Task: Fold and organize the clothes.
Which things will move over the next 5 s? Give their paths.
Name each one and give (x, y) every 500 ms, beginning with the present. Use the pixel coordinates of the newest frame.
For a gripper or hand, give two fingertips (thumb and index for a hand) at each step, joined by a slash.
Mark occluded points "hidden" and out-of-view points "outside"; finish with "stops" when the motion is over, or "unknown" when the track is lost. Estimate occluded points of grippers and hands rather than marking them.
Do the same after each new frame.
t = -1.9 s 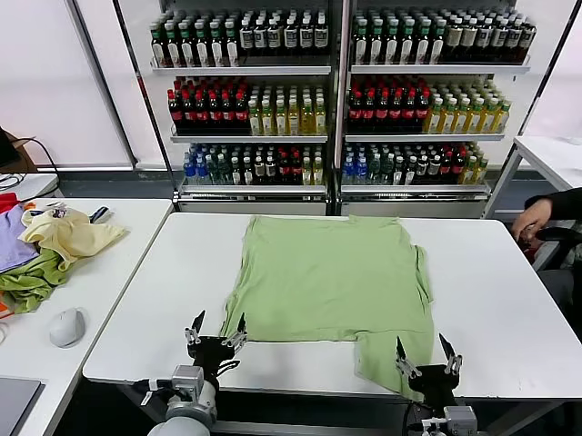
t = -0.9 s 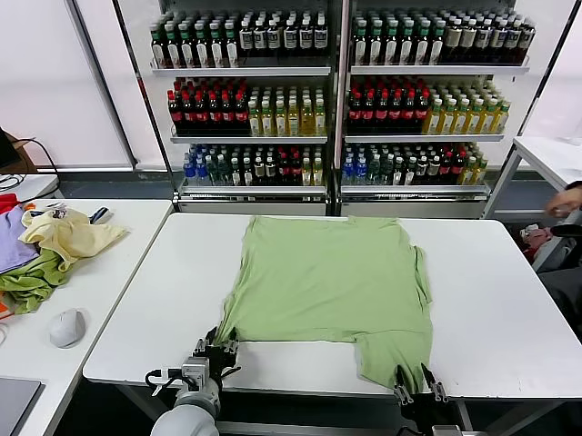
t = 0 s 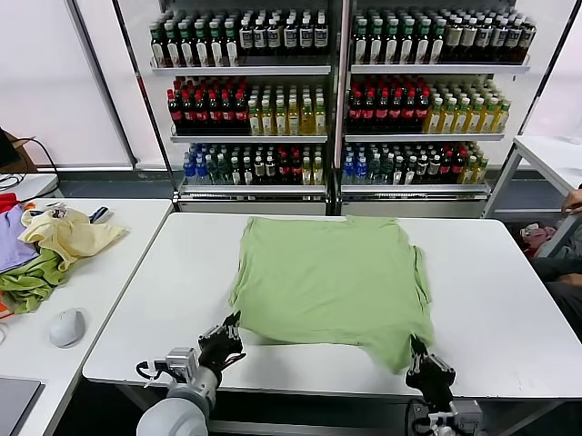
light green shirt: (335, 286) (333, 270) (331, 262) (330, 261) (330, 261) (330, 262) (330, 262) (329, 266) (329, 284) (321, 300) (316, 306)
human hand: (568, 213)/(562, 212) (576, 212)/(570, 206) (577, 210)/(571, 203) (577, 209)/(572, 201) (577, 210)/(572, 203) (577, 212)/(571, 204) (577, 212)/(571, 204) (571, 205)/(563, 198) (578, 215)/(574, 210) outside (573, 163)/(560, 166)
robot's left gripper: (237, 310)/(239, 310) (238, 290)/(240, 290) (242, 273)/(244, 273) (238, 269)/(244, 270) (223, 282)/(249, 285) (222, 286)/(254, 289) (230, 287)/(249, 288) (238, 296)/(240, 296) (230, 323)/(232, 323) (209, 341)/(217, 341) (175, 315)/(206, 315)
robot's right gripper: (414, 322)/(411, 322) (417, 281)/(414, 281) (412, 264)/(409, 264) (407, 267)/(398, 268) (441, 280)/(409, 282) (443, 294)/(409, 294) (429, 301)/(414, 301) (426, 309)/(423, 309) (432, 328)/(428, 328) (436, 328)/(418, 330) (438, 286)/(400, 290)

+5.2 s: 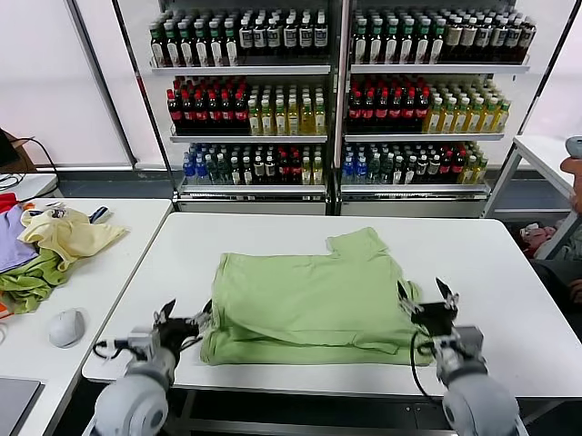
light green shirt: (316, 306) (316, 306) (316, 306) (316, 305) (316, 302) (317, 301) (319, 306) (319, 316) (316, 320) stops
human hand: (573, 163)/(560, 166) (569, 156)/(546, 169) (575, 153)/(541, 178) (575, 159)/(543, 187) (577, 161)/(554, 180) (579, 161)/(570, 167) outside (580, 196)/(576, 201) (580, 199)/(576, 205) (579, 210)/(573, 219) (577, 207)/(561, 223)
robot's left gripper: (175, 296)/(211, 296) (196, 261)/(228, 261) (209, 255)/(238, 255) (219, 259)/(236, 259) (229, 261)/(231, 260) (228, 250)/(229, 250) (223, 270)/(225, 270) (221, 294)/(223, 293) (208, 299)/(227, 299) (195, 308)/(230, 306) (207, 319)/(222, 317)
robot's right gripper: (427, 268)/(390, 271) (405, 234)/(374, 236) (395, 229)/(366, 232) (383, 242)/(367, 243) (371, 244)/(369, 245) (374, 230)/(372, 230) (398, 242)/(395, 242) (407, 277)/(405, 277) (416, 291)/(403, 292) (433, 299)/(398, 301) (438, 299)/(400, 301)

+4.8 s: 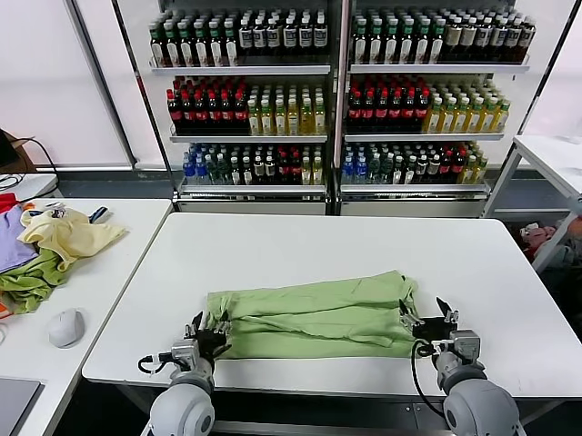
light green shirt: (316, 320) (311, 319) (276, 315) (266, 311) (281, 310) (289, 312) (297, 314) (298, 314) (298, 314) (297, 314) (235, 303)
human hand: (578, 218)/(569, 229) (574, 189)/(550, 214) (577, 170)/(561, 187) outside outside outside outside outside outside outside (576, 127)/(550, 154)
robot's left gripper: (202, 315)/(225, 313) (211, 319)/(214, 319) (169, 299)/(171, 298) (180, 269)/(182, 268) (257, 268)/(259, 267) (308, 278)/(313, 277) (303, 284)/(326, 280) (235, 292)/(268, 289) (237, 305)/(257, 305) (249, 311)/(252, 311) (202, 287)/(203, 286)
robot's right gripper: (437, 300)/(400, 302) (439, 296)/(402, 298) (437, 285)/(399, 287) (435, 281)/(397, 283) (438, 281)/(400, 283) (437, 281)/(399, 283) (435, 279)/(397, 282) (431, 277)/(394, 279) (432, 275)/(394, 277) (429, 271)/(392, 274) (424, 267)/(387, 270)

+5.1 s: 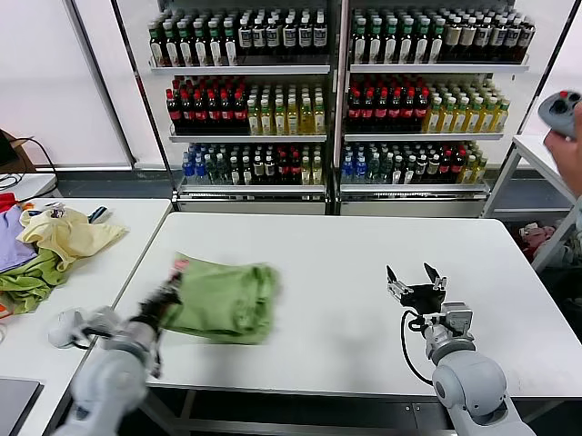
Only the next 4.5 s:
light green shirt: (219, 300) (163, 277) (236, 282) (279, 290) (279, 290) (283, 287) (297, 279) (331, 265) (345, 263) (346, 263)
robot's left gripper: (180, 278)/(182, 277) (156, 237)/(158, 236) (272, 258)/(274, 258) (315, 259)/(328, 259) (251, 260)/(282, 255) (197, 280)/(230, 271) (190, 288)/(224, 279) (192, 291)/(226, 283) (199, 289)/(234, 283) (198, 283)/(235, 280)
robot's right gripper: (424, 266)/(387, 269) (427, 264)/(389, 266) (438, 259)/(399, 261) (436, 255)/(398, 256) (385, 266)/(350, 268) (343, 280)/(312, 283) (338, 279)/(324, 281) (371, 254)/(368, 254) (400, 241)/(382, 245) (434, 257)/(397, 260)

